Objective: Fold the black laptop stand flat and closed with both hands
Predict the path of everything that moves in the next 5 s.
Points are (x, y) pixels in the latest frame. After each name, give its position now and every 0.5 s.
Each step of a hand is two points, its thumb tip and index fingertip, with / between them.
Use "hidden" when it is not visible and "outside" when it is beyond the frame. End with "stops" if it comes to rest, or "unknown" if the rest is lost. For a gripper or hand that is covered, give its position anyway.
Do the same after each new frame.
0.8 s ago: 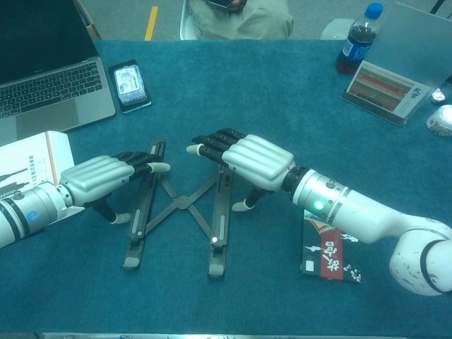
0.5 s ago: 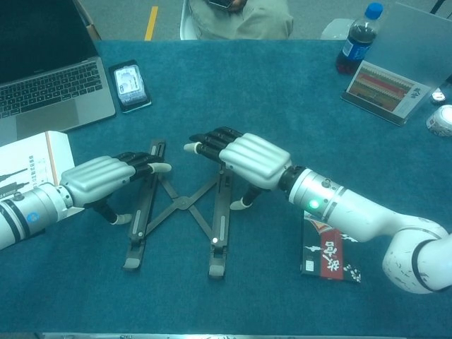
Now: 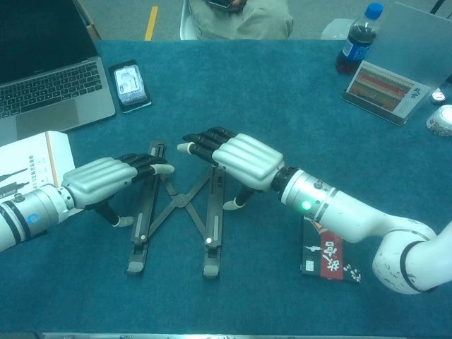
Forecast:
left robot hand: (133, 220)/(174, 169) (137, 222)/(177, 170) (138, 222)/(176, 169) (135, 218)/(172, 164) (113, 184)/(146, 124) (70, 154)/(89, 85) (43, 143)/(52, 70) (32, 139)/(37, 63) (29, 138)/(31, 63) (26, 137)/(27, 62) (26, 136)/(26, 61)
right robot hand: (224, 206)/(177, 148) (215, 206)/(169, 146) (215, 201)/(170, 141) (217, 196)/(172, 135) (230, 184)/(178, 122) (237, 189)/(173, 134) (236, 199)/(161, 160) (226, 209)/(147, 188) (220, 214)/(143, 203) (215, 215)/(140, 207) (212, 214)/(138, 207)

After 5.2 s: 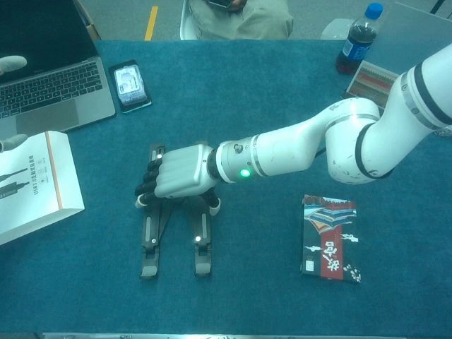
black folding laptop stand: (178, 208) (177, 208) (177, 208) (179, 208) (182, 209) (185, 209) (189, 209) (192, 210) (200, 209) (206, 206) (208, 205)
left robot hand: (27, 136)/(27, 61) (28, 137)/(27, 62) (30, 138)/(29, 64) (33, 139)/(32, 65) (34, 140)/(33, 66) (36, 141)/(35, 68) (38, 141)/(37, 68) (39, 141)/(39, 68) (41, 139)/(42, 66) (44, 136)/(46, 64) (31, 133)/(35, 59)
right robot hand: (211, 214)/(138, 206) (211, 216)/(137, 207) (211, 217)/(137, 207) (211, 218)/(138, 206) (211, 218)/(138, 204) (212, 217)/(146, 203) (210, 216)/(154, 204) (207, 215)/(159, 205) (212, 201)/(162, 186) (225, 169)/(167, 141) (270, 120)/(221, 66)

